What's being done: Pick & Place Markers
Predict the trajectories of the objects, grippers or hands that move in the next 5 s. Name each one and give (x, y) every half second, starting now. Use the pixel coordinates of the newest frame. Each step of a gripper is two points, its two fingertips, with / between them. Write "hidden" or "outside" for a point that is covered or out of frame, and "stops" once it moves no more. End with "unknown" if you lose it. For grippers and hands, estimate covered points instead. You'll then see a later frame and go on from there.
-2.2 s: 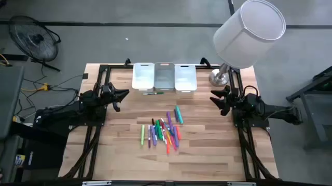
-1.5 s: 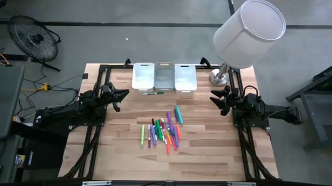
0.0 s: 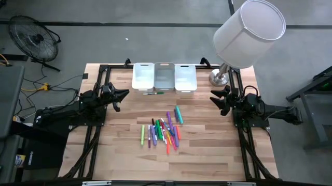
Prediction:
robot's right gripper: (209, 97)/(210, 92) (209, 97)/(210, 92) (209, 97)/(210, 92) (209, 97)/(210, 92) (208, 99)/(209, 95) (206, 100)/(210, 96) (194, 105)/(199, 102) (191, 114)/(197, 111) (190, 113)/(196, 108) (184, 118)/(190, 113) (180, 120)/(187, 116)

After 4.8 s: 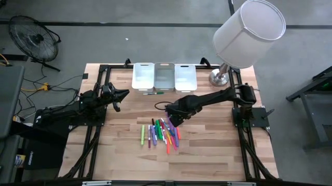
teal marker: hidden (179, 114) (179, 114) (180, 114) (181, 114) (181, 114) (181, 114) (181, 114) (180, 111) (171, 106) (157, 101)
robot's right gripper: (181, 119)/(187, 115) (179, 121)/(186, 117) (179, 121)/(186, 117) (181, 122)/(187, 118) (181, 118)/(187, 114) (180, 120)/(186, 116) (182, 119)/(184, 117) (183, 118)/(184, 117) (181, 114)/(182, 113) (169, 109)/(171, 108) (157, 105)/(158, 104)

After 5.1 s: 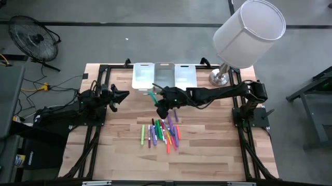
teal marker: (155, 100) (147, 92) (146, 89) (146, 88) (145, 86) (144, 83) (142, 80) (141, 78) (140, 76) hidden hidden
robot's left gripper: (129, 92)/(129, 93) (135, 89)/(134, 94) (140, 86)/(139, 91) (149, 86)/(147, 91) (151, 86)/(150, 88) (151, 87)/(151, 88) (147, 80)/(148, 81) (142, 75)/(144, 75) (142, 75)/(143, 75) (140, 74)/(144, 74) (151, 83)/(153, 88)
robot's right gripper: (154, 104)/(155, 103) (146, 96)/(147, 95) (145, 93)/(146, 91) (145, 92)/(146, 91) (146, 93)/(146, 91) (146, 94)/(147, 90) (165, 82)/(169, 78) (172, 85)/(176, 80) (172, 85)/(177, 80) (173, 89)/(178, 85) (173, 91)/(178, 87)

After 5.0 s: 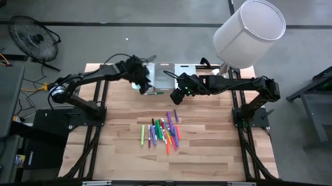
thin green-capped marker: (153, 94) (153, 94) (153, 94) (153, 94) (153, 94) hidden hidden hidden hidden (155, 104) (155, 108)
robot's left gripper: (151, 83)/(153, 88) (153, 96)/(153, 102) (152, 99)/(153, 105) (153, 94)/(153, 96) (155, 92)/(155, 92) (155, 93)/(155, 93) (156, 92)/(156, 92) (154, 90)/(154, 90) (155, 94)/(155, 94) (154, 100)/(154, 100) (155, 108)/(155, 108)
robot's right gripper: (173, 91)/(178, 87) (173, 91)/(178, 87) (173, 94)/(177, 90) (173, 94)/(177, 90) (172, 94)/(177, 90) (177, 90)/(182, 86) (183, 91)/(187, 86) stops

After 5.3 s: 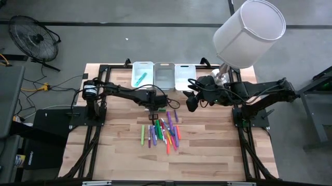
thin green-capped marker: (155, 110) (155, 117) (155, 119) hidden hidden (155, 118) (155, 119) (155, 114) (160, 96) (165, 77) (166, 71)
robot's left gripper: (156, 109)/(156, 109) (157, 112)/(157, 114) (152, 116)/(152, 121) (150, 118)/(151, 123) (148, 119)/(149, 125) (148, 122)/(148, 123) (149, 121)/(149, 121) (150, 116)/(150, 117) (159, 108)/(159, 109) (166, 84)/(166, 84) (163, 75)/(163, 75)
robot's right gripper: (183, 92)/(188, 87) (184, 94)/(188, 89) (185, 95)/(189, 90) (186, 97)/(190, 91) (186, 99)/(189, 93) (186, 100)/(189, 94) (186, 102)/(189, 96) stops

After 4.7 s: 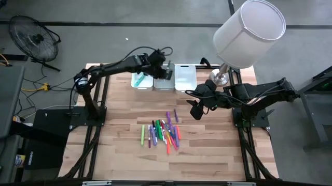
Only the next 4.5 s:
thin green-capped marker: (167, 70) (165, 72) (164, 74) (164, 79) stops
robot's left gripper: (164, 76)/(165, 76) (163, 76)/(163, 76) (162, 78)/(164, 78) (163, 78)/(165, 78) (168, 77)/(168, 77) (164, 87)/(164, 87) (156, 96)/(156, 96) (150, 106)/(150, 106) (143, 112)/(143, 112) (134, 112)/(134, 112)
robot's right gripper: (187, 101)/(190, 95) (188, 103)/(191, 97) (188, 103)/(192, 97) (188, 103)/(192, 97) (188, 104)/(192, 97) (188, 104)/(192, 98) (186, 101)/(189, 96) (168, 100)/(173, 96) (168, 95)/(174, 92) (173, 99)/(179, 97)

